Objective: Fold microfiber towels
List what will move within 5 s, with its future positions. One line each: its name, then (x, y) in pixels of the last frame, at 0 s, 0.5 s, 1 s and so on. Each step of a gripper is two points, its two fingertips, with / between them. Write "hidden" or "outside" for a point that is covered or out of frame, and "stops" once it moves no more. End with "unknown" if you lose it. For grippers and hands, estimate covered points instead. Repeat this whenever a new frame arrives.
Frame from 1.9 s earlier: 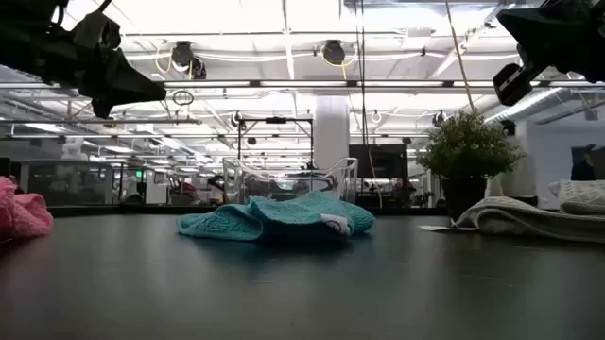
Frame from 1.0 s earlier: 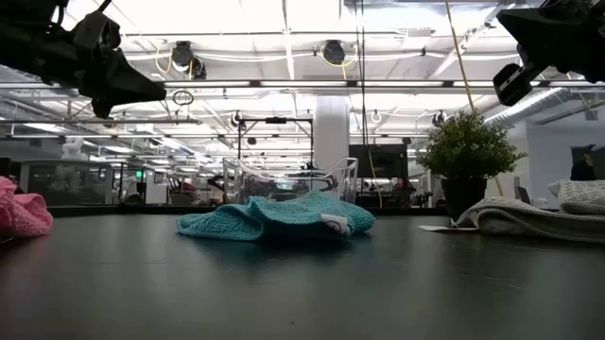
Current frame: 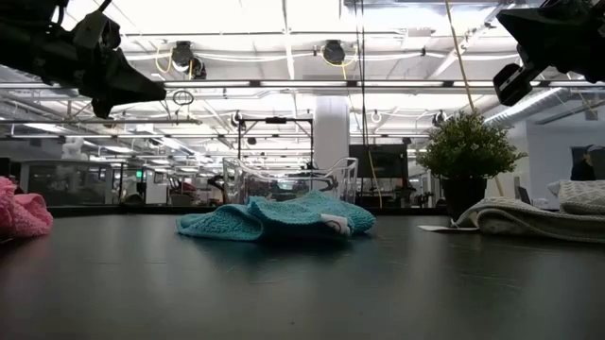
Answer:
robot's left gripper: (167, 96)/(167, 94) (167, 96)/(167, 94) (168, 92)/(168, 89) (168, 92)/(168, 89) (168, 94)/(168, 91) (169, 99)/(170, 96) (169, 102)/(170, 99) (169, 102)/(170, 99) (169, 103)/(170, 101) (167, 109)/(168, 106) (165, 112)/(167, 109)
robot's right gripper: (501, 31)/(501, 31) (501, 30)/(501, 30) (478, 47)/(478, 47) (468, 59)/(468, 59) (467, 68)/(467, 68) (465, 60)/(465, 60) (445, 37)/(445, 37) (443, 75)/(443, 75) (589, 97)/(589, 97) outside outside

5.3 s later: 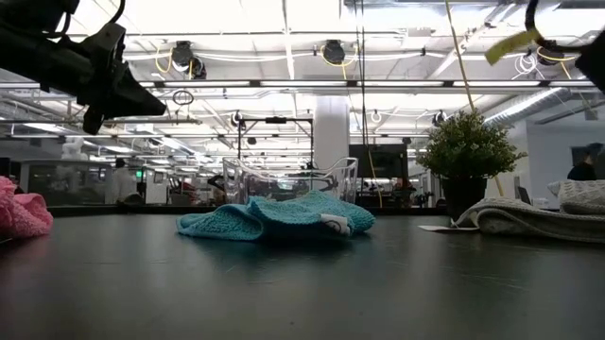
grey waffle-weave towel: (548, 215) (548, 217) (548, 218) (505, 192) (462, 165) (427, 142) (420, 139) (394, 144) (398, 144) stops
teal microfiber towel: (279, 219) (279, 219) (279, 219) (279, 219) (278, 218) (278, 218) (278, 218) (278, 218) (278, 218) (174, 219) (70, 219)
robot's left gripper: (165, 112)/(167, 109) (166, 112)/(167, 109) (168, 106)/(170, 102) (233, 102)/(233, 99) (268, 73)/(270, 70) (269, 74)/(270, 71) (278, 55)/(279, 53) (268, 109)/(268, 107) (259, 218)/(259, 218) (97, 247)/(97, 247) (63, 183)/(62, 183)
robot's right gripper: outside outside outside outside (429, 36)/(429, 36) outside outside outside outside outside outside

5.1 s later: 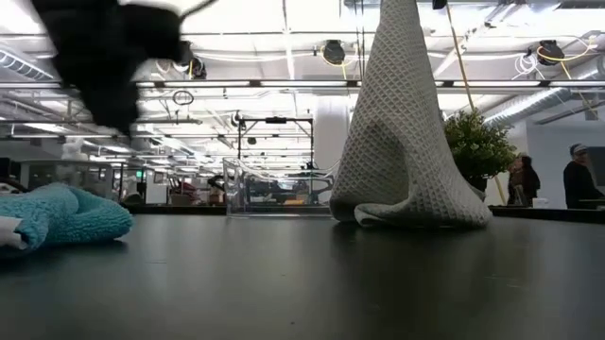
grey waffle-weave towel: (401, 144) (441, 157) (481, 171) (504, 182) (494, 174) (478, 173) (477, 175) (479, 177) stops
robot's left gripper: (152, 147)/(152, 146) (261, 109)/(262, 109) (290, 104)/(291, 104) (344, 119)/(344, 118) (398, 164)/(398, 164) (348, 235)/(348, 235) (376, 140)/(376, 139) (368, 201)/(371, 198) (373, 193)/(377, 192) (360, 216)/(364, 217) (366, 215)/(369, 215)
robot's right gripper: outside outside (543, 42)/(543, 42) (552, 112)/(552, 112) (513, 80)/(513, 80) (516, 65)/(516, 65) (535, 66)/(535, 66) (534, 66)/(534, 66) (532, 67)/(532, 67) (516, 73)/(516, 73) (515, 72)/(515, 72)

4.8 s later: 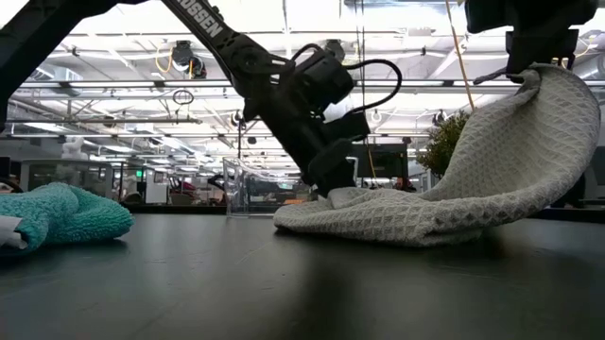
grey waffle-weave towel: (480, 180) (478, 178) (476, 176) (454, 174) (419, 171) (357, 129) (340, 117) (297, 125) (315, 114) (325, 128) (327, 144)
robot's left gripper: (363, 214)/(366, 215) (370, 225)/(373, 226) (360, 222)/(363, 225) (366, 207)/(366, 207) (352, 128)/(352, 128) (279, 57)/(279, 57) (249, 35)/(249, 35) (251, 15)/(251, 15) (258, 16)/(258, 16) (268, 42)/(268, 42) (244, 66)/(244, 66)
robot's right gripper: (515, 73)/(515, 73) (512, 69)/(512, 69) (511, 67)/(511, 68) (511, 68)/(511, 68) (483, 78)/(483, 78) (434, 42)/(434, 42) outside (393, 28)/(393, 28) (408, 15)/(408, 15) (426, 48)/(426, 48) (457, 84)/(457, 84)

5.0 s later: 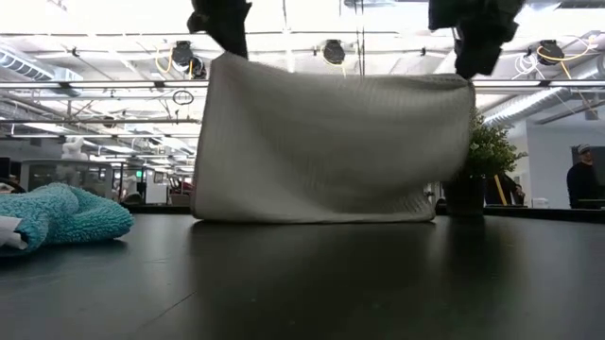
grey waffle-weave towel: (327, 144) (345, 164) (355, 161) (335, 179) (319, 197) (327, 207) (331, 214) (325, 218) stops
robot's left gripper: (244, 66)/(244, 66) (215, 109)/(215, 109) (202, 127)/(203, 127) (212, 145)/(213, 145) (208, 174)/(208, 174) (207, 194)/(210, 195) (207, 196)/(216, 198) (238, 180)/(242, 180) (205, 181)/(196, 185) (200, 181)/(190, 186) (196, 185)/(187, 190)
robot's right gripper: (457, 84)/(457, 84) (513, 111)/(513, 111) (521, 74)/(521, 74) (445, 130)/(445, 130) (413, 161)/(413, 161) (417, 173)/(417, 173) (416, 173)/(417, 173) (392, 128)/(393, 132) (448, 120)/(441, 131) (477, 170)/(464, 177) (480, 201)/(465, 203)

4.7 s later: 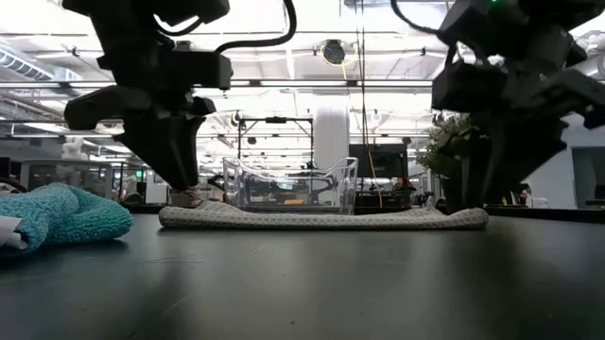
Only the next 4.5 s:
robot's left gripper: (194, 186)/(185, 191) (191, 193)/(181, 199) (195, 197)/(186, 203) (177, 211)/(166, 218) (177, 211)/(167, 218) (178, 211)/(167, 218) (178, 211)/(167, 218) (170, 215)/(160, 223) (169, 231)/(159, 239) (162, 236)/(162, 237)
robot's right gripper: (487, 205)/(471, 208) (465, 189)/(452, 190) (454, 190)/(443, 190) (464, 197)/(452, 196) (490, 214)/(476, 214) (471, 207)/(458, 206) (464, 236)/(451, 232) (461, 235)/(449, 233) (463, 237)/(452, 234) (458, 236)/(458, 236)

